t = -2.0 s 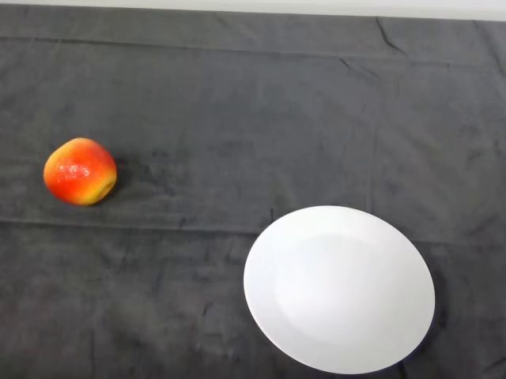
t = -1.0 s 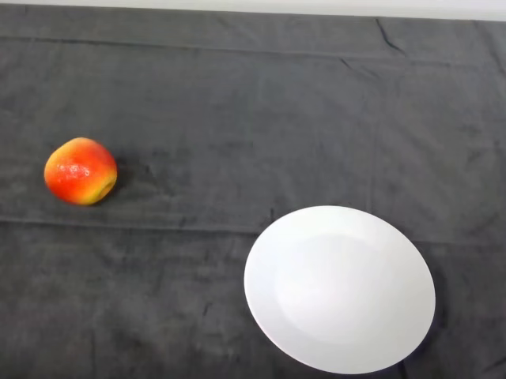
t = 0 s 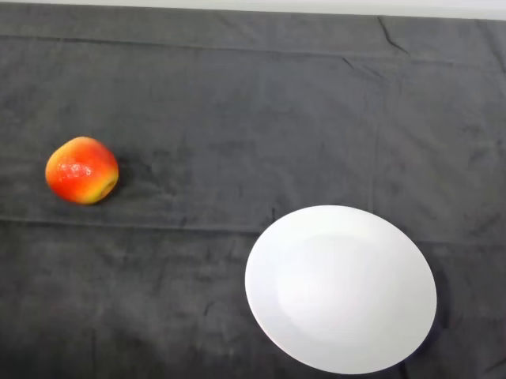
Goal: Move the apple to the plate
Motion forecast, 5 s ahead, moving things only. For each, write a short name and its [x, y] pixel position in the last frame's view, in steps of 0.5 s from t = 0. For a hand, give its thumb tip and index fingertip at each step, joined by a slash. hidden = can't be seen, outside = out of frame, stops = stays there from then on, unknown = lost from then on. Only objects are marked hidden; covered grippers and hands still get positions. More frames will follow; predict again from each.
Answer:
red and yellow apple: [80, 171] [77, 171] [77, 171] [77, 171] [77, 171] [77, 171] [85, 180] [89, 182] [94, 179] [104, 161] [132, 130]
black robot hand: outside outside [48, 204]/[0, 118] [81, 223]/[0, 107] [99, 227]/[23, 99] [113, 220]/[50, 88] [114, 189]/[111, 145] [119, 191]/[118, 148] [123, 188]/[123, 146] [133, 171]/[130, 129] [162, 141]/[158, 97]

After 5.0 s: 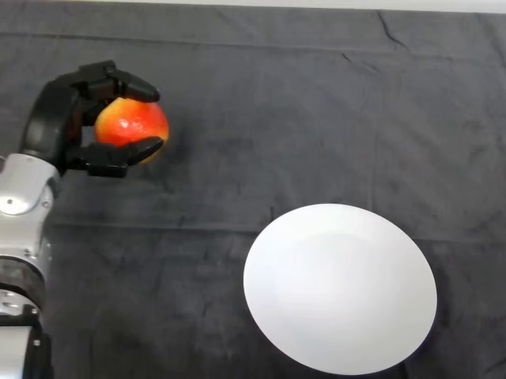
red and yellow apple: [132, 130] [212, 115] [274, 131] [319, 197] [338, 238] [336, 240] [361, 242] [391, 298] [371, 261] [339, 233] [341, 251]
black robot hand: [162, 141]/[158, 97] [240, 137]/[243, 90] [298, 163]/[312, 114] [343, 230]/[362, 184] [361, 271]/[385, 227] [358, 272]/[382, 228] [332, 314]/[361, 159] [301, 301]/[327, 142] [300, 282]/[311, 115] [115, 199]/[62, 11] [59, 192]/[0, 63]

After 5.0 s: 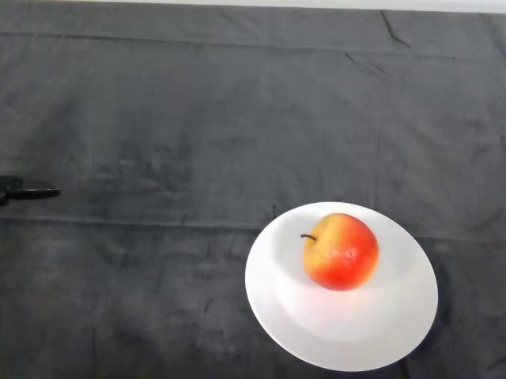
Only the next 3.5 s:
red and yellow apple: [341, 251] [386, 278] [376, 276] [376, 268] [379, 276] [383, 268] [385, 274] [384, 272]
black robot hand: [59, 192]/[0, 63] [13, 199]/[0, 103] outside outside outside outside outside outside

